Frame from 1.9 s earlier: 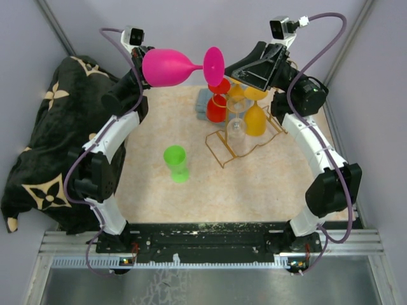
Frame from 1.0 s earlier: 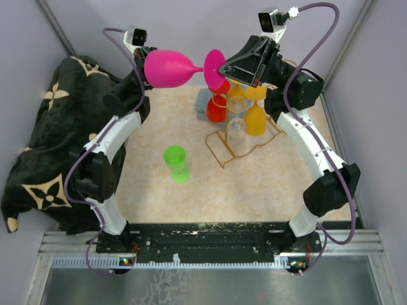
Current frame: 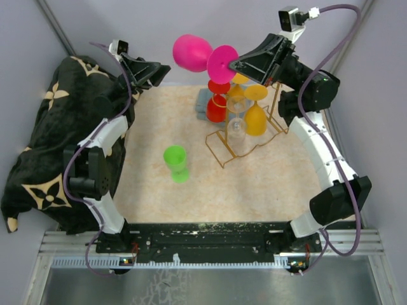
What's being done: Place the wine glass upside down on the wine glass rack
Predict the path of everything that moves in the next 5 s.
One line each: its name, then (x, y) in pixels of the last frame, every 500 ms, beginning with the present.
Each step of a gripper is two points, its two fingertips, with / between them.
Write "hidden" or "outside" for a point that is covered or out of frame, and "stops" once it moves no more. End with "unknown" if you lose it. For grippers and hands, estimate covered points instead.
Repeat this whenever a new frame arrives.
pink wine glass: (204, 58) (251, 48) (291, 58) (311, 85) (294, 96) (283, 95) (279, 97) (279, 106) (281, 108) (283, 106) (284, 104)
robot's left gripper: (170, 66)/(161, 64) (167, 68)/(160, 67) (167, 71)/(160, 70) stops
robot's right gripper: (228, 63)/(227, 62) (260, 51)/(260, 51) (288, 57)/(288, 57) (306, 73)/(307, 74) (288, 84)/(288, 84) (283, 81)/(284, 82) (280, 83)/(281, 84) (278, 79)/(280, 84) (279, 79)/(282, 86) (281, 78)/(284, 85) (283, 77)/(287, 83)

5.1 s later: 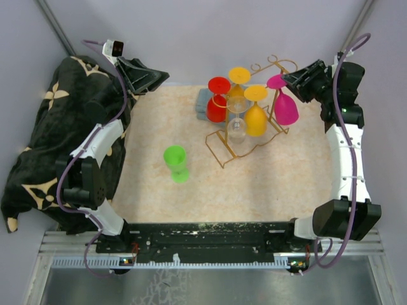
pink wine glass: (284, 104) (273, 103) stops
green wine glass: (176, 163) (176, 163) (176, 163) (176, 163) (176, 163) (176, 163) (176, 163) (173, 133) (170, 80) (196, 65) (210, 70)
robot's left gripper: (167, 73)/(160, 73) (168, 74)/(161, 74) (168, 87)/(165, 87) (162, 107)/(166, 105) (165, 145)/(174, 145) (163, 157)/(172, 158) (166, 158)/(166, 158) (160, 130)/(160, 130) (154, 77)/(154, 77) (174, 48)/(174, 48) (198, 65)/(198, 65)
robot's right gripper: (283, 77)/(287, 84) (283, 77)/(287, 84) (289, 78)/(294, 85) (291, 78)/(297, 84) (291, 79)/(296, 86) (290, 80)/(295, 87) (290, 80)/(295, 86) (289, 80)/(294, 87) (289, 79)/(294, 86) (286, 78)/(291, 84) (278, 73)/(280, 77)

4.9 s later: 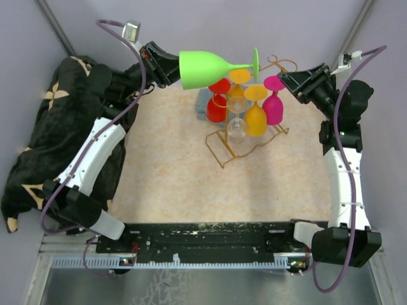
green wine glass: (211, 69) (206, 77) (201, 77) (201, 76) (197, 71) (193, 68) (192, 68) (191, 68) (192, 69) stops
robot's left gripper: (196, 62)/(196, 62) (198, 69)/(198, 69) (195, 70)/(195, 70) (195, 69)/(195, 69) (192, 67)/(192, 67) (187, 62)/(187, 62) (187, 64)/(187, 64) (186, 64)/(186, 64) (187, 65)/(187, 65) (187, 66)/(187, 66) (191, 67)/(184, 67)
robot's right gripper: (280, 73)/(283, 78) (276, 65)/(273, 66) (261, 74)/(254, 73) (248, 72)/(239, 71) (247, 73)/(237, 72) (244, 77)/(234, 76) (233, 83)/(227, 82) (232, 83)/(225, 81) (230, 80)/(224, 79) (228, 76)/(224, 75) (225, 77)/(224, 77)

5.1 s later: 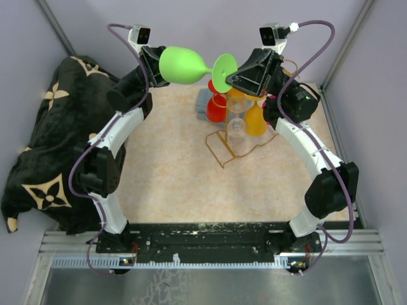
green wine glass: (195, 68) (202, 62) (236, 44) (288, 44) (325, 53) (326, 69) (313, 80) (307, 89) (302, 91) (297, 88) (292, 89)
robot's left gripper: (192, 67)/(183, 68) (177, 69)/(169, 67) (172, 70)/(165, 69) stops
robot's right gripper: (225, 77)/(224, 77) (225, 75)/(224, 75) (239, 60)/(239, 59) (272, 51)/(272, 51) (307, 53)/(308, 54) (312, 64)/(312, 65) (302, 74)/(302, 75) (298, 79)/(298, 80) (297, 80)/(297, 81) (294, 78)/(294, 79) (291, 78)/(291, 79)

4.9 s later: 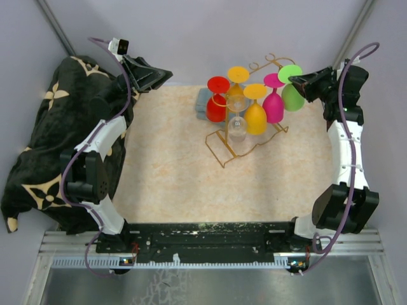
robot's right gripper: (291, 78)/(291, 79) (291, 78)/(291, 79) (297, 78)/(297, 78) (297, 76)/(297, 77) (295, 75)/(295, 75) (292, 73)/(293, 75) (292, 70)/(292, 76) (293, 70)/(293, 75) (292, 71)/(293, 77) (291, 73)/(291, 78) (289, 79)/(289, 85)

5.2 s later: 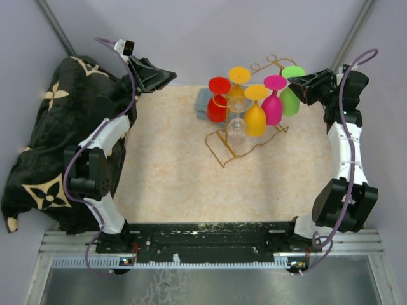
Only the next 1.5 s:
robot's left gripper: (176, 74)/(170, 73) (179, 79)/(173, 79) (182, 86)/(177, 87) (183, 89)/(178, 89)
robot's right gripper: (290, 79)/(290, 84) (294, 79)/(296, 88) (293, 83)/(300, 98) (293, 84)/(300, 100)

